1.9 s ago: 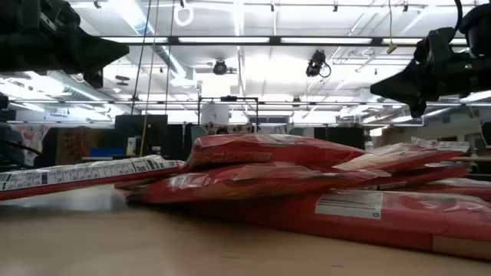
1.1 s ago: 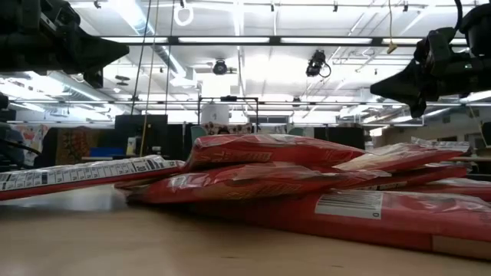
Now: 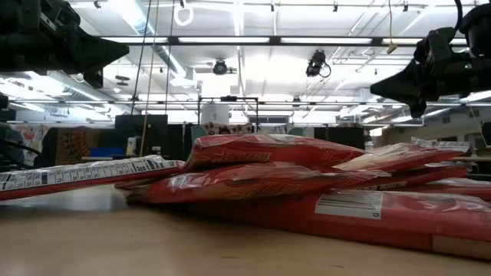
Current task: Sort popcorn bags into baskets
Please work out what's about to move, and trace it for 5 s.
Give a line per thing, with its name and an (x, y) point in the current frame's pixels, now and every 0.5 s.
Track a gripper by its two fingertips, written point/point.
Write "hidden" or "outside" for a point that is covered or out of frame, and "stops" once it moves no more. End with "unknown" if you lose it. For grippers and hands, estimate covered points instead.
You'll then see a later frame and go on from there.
red popcorn bag: (81, 176) (81, 176) (81, 176) (81, 176) (81, 176) (81, 176) (81, 176) (81, 176) (74, 179) (65, 183) (57, 186)
robot's left gripper: (129, 52)/(129, 51) (129, 51)/(129, 50) (124, 22)/(124, 21) (137, 42)/(137, 41) (134, 59)/(130, 53) (166, 68)/(160, 60) (160, 93)/(142, 71) (139, 98)/(129, 83) (124, 116)/(126, 116) (94, 162)/(98, 183) (70, 182)/(66, 209)
robot's right gripper: (370, 89)/(370, 91) (370, 89)/(370, 91) (369, 80)/(369, 83) (372, 56)/(371, 59) (367, 59)/(366, 62) (358, 57)/(356, 60) (336, 54)/(335, 56) (322, 62)/(321, 64) (330, 64)/(329, 65) stops

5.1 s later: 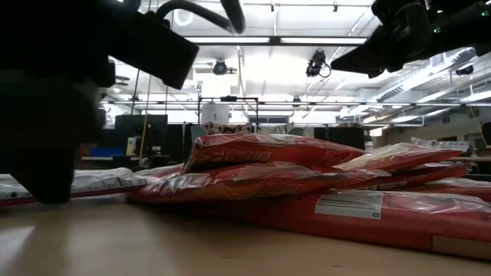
red popcorn bag: (55, 187) (51, 188) (46, 189) (46, 190) (48, 191) (48, 192) (46, 193) (43, 194) (40, 195) (38, 193) (58, 171)
robot's left gripper: (63, 183)/(57, 204) (66, 152)/(66, 153) (65, 117)/(60, 126) (47, 139)/(46, 142) (25, 201)/(30, 203) (40, 190)/(40, 190) (79, 162)/(79, 161) (66, 173)/(60, 178) (53, 208)/(45, 212) (50, 212)/(49, 213) (86, 168)/(86, 168)

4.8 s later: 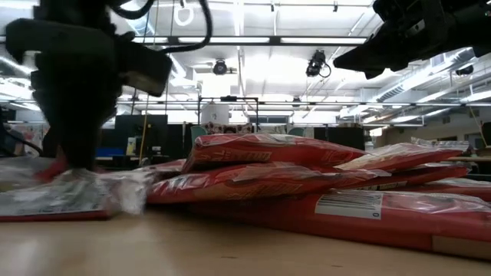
red popcorn bag: (48, 190) (73, 141) (152, 134) (207, 121) (251, 110) (246, 129) hidden hidden hidden hidden hidden
robot's left gripper: (83, 180)/(83, 180) (114, 114)/(114, 114) (187, 110)/(187, 110) (227, 98)/(227, 98) (257, 85)/(257, 85) (249, 116)/(249, 116) (250, 123)/(251, 124) (249, 128)/(249, 130) (242, 113)/(242, 111) (204, 124)/(201, 123) (140, 139)/(123, 146)
robot's right gripper: (334, 62)/(333, 63) (334, 62)/(333, 63) (334, 62)/(333, 63) (336, 69)/(335, 70) (338, 82)/(337, 83) (330, 81)/(329, 82) (323, 67)/(323, 67) (323, 67)/(323, 67) (324, 73)/(324, 73) (326, 80)/(326, 80) (321, 73)/(321, 73)

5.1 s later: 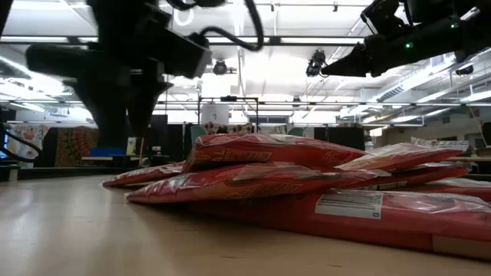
red popcorn bag: (167, 175) (167, 175) (167, 175) (161, 163) (207, 112) (237, 111) (250, 119) hidden hidden hidden hidden
robot's left gripper: (137, 138)/(113, 150) (151, 150)/(129, 177) (158, 166)/(141, 194) (152, 177)/(151, 179) (202, 98)/(202, 99) (243, 106)/(244, 107) (249, 126)/(249, 127) (240, 141)/(242, 144) (258, 118)/(262, 123) (231, 144)/(226, 143) (214, 137)/(198, 147)
robot's right gripper: (320, 70)/(320, 70) (317, 67)/(317, 67) (317, 68)/(317, 68) (317, 68)/(317, 69) (318, 71)/(318, 71) (322, 84)/(322, 85) stops

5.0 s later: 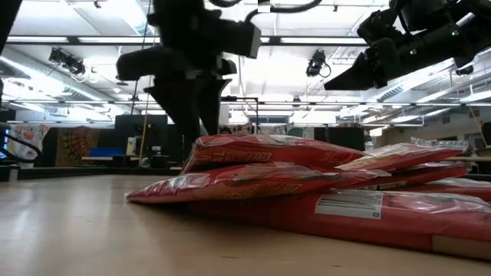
red popcorn bag: hidden hidden hidden (218, 140) (231, 121) (243, 121) hidden hidden hidden hidden hidden
red popcorn bag: (272, 153) (272, 153) (272, 153) (272, 154) (272, 154) (272, 154) (272, 154) (272, 154) (272, 154) (272, 154) (261, 157)
robot's left gripper: (214, 137)/(198, 147) (194, 160)/(175, 181) (203, 173)/(190, 196) (203, 159)/(202, 160) (246, 91)/(247, 91) (239, 117)/(240, 117) (241, 127)/(244, 132) (258, 119)/(252, 118) (285, 107)/(280, 111) (335, 120)/(344, 129) (356, 130)/(376, 154)
robot's right gripper: (323, 86)/(323, 87) (322, 81)/(322, 82) (322, 82)/(322, 82) (322, 82)/(322, 82) (322, 82)/(322, 82) (322, 82)/(322, 82) (322, 83)/(322, 83) (323, 85)/(323, 85) (322, 81)/(321, 81) (337, 89)/(338, 89) (351, 75)/(351, 76)

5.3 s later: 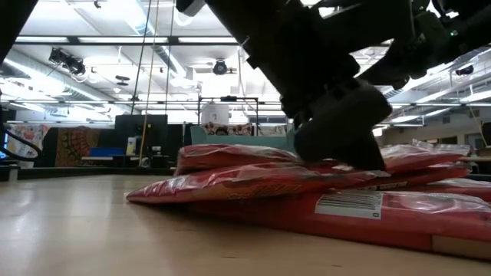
red popcorn bag: (397, 159) (386, 164) (344, 156) (281, 100) (256, 110) (246, 132) hidden hidden hidden hidden hidden
red popcorn bag: (249, 159) (225, 163) (213, 169) stops
red popcorn bag: (253, 183) (225, 186) stops
red popcorn bag: (397, 177) (395, 179) (385, 176) stops
robot's left gripper: (364, 144)/(381, 171) (356, 169)/(366, 194) (348, 154)/(349, 156) (285, 88)/(285, 90) (254, 107)/(254, 108) (254, 134)/(254, 135) (252, 124)/(252, 131) (288, 105)/(290, 102) (340, 121)/(347, 121) (362, 178)/(370, 193) (359, 177)/(361, 185)

